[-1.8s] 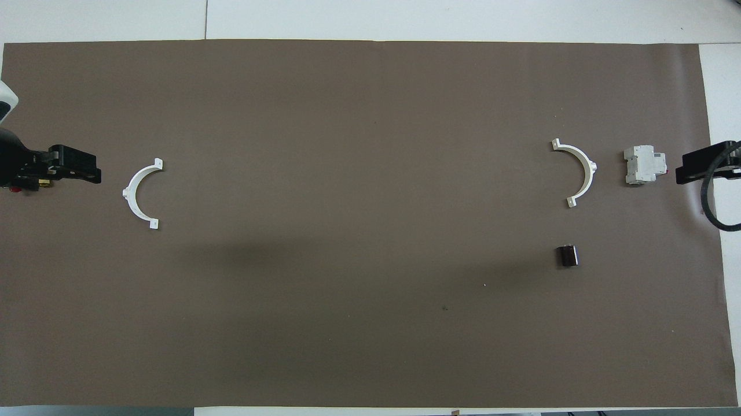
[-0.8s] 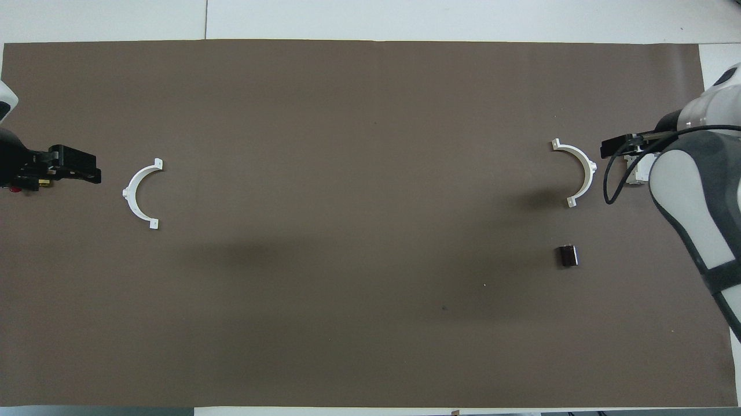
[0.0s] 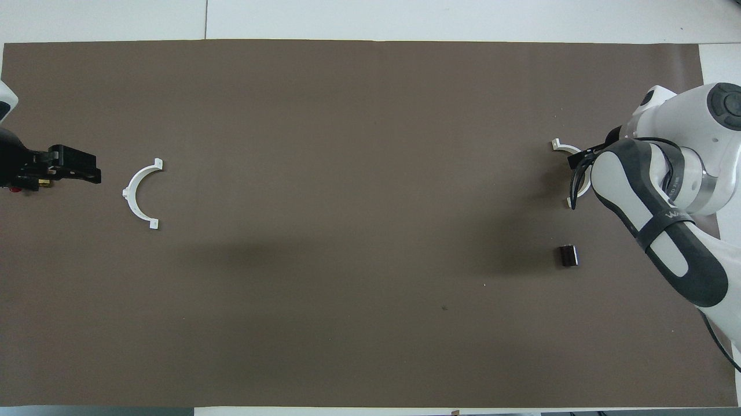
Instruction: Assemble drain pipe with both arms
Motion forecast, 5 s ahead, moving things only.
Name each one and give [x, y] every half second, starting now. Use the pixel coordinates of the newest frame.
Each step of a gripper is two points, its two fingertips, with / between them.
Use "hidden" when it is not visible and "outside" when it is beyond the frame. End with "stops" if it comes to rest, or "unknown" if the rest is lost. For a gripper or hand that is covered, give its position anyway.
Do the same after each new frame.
white half-ring pipe clamp: [575, 172] [574, 173] [571, 170] [497, 164] [389, 169] [383, 179] [381, 185] stops
robot's left gripper: [93, 176]/[34, 184] [93, 176]/[34, 184] [93, 176]/[34, 184] [95, 176]/[36, 183] [101, 175]/[43, 180] [115, 176]/[64, 173] [132, 173]/[88, 168] [135, 180]/[93, 174] [140, 176]/[101, 171] [144, 177]/[107, 173] [135, 178]/[113, 175]
robot's right gripper: [607, 155]/[578, 163] [600, 160]/[578, 167] [591, 159]/[583, 162] [471, 143]/[462, 144] [408, 164]/[399, 166] [405, 173]/[397, 175] [404, 176]/[387, 180] [496, 132]/[448, 134] [698, 140]/[633, 135] [740, 166]/[674, 164] [736, 198]/[670, 198]

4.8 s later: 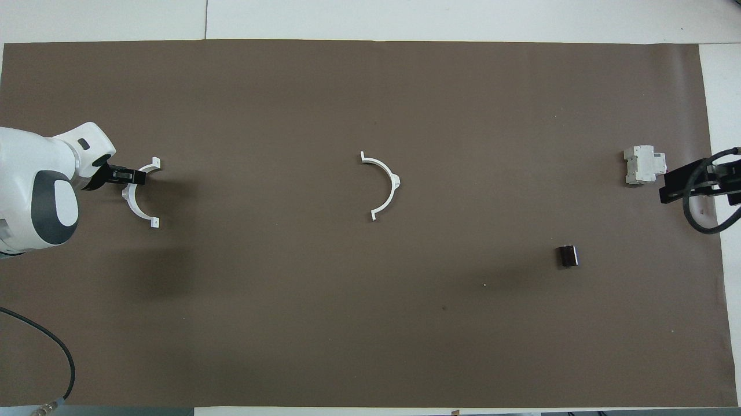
white half-ring pipe clamp: [141, 192] [141, 187] [163, 182] [207, 178] [256, 174] [305, 167] [327, 176] [335, 183] [344, 182] [349, 181] [353, 185]
robot's left gripper: [139, 177]/[109, 174] [128, 179]/[124, 179] [147, 177]/[144, 176] [188, 164]/[185, 163] [258, 156]/[255, 155] [300, 154]/[297, 153] [315, 160]/[312, 159] [328, 169]/[325, 168] [335, 169]/[333, 168] [339, 164]/[336, 163] [343, 172]/[340, 171]
robot's right gripper: [733, 197]/[667, 196] outside/[675, 194] outside/[680, 192] outside/[690, 188] outside/[692, 186] outside/[693, 185] stops

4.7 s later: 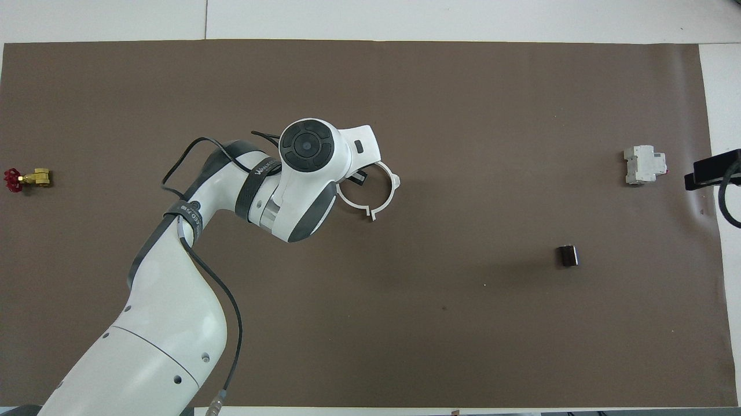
robot's left gripper: [341, 168]/[338, 167] [344, 175]/[341, 173] [346, 176]/[344, 175] [344, 174]/[342, 173] [346, 173]/[343, 172] [347, 173]/[344, 171] [355, 174]/[339, 165] [346, 174]/[310, 157] [234, 179]/[190, 172] [129, 175]/[78, 180] [67, 161]/[10, 171]

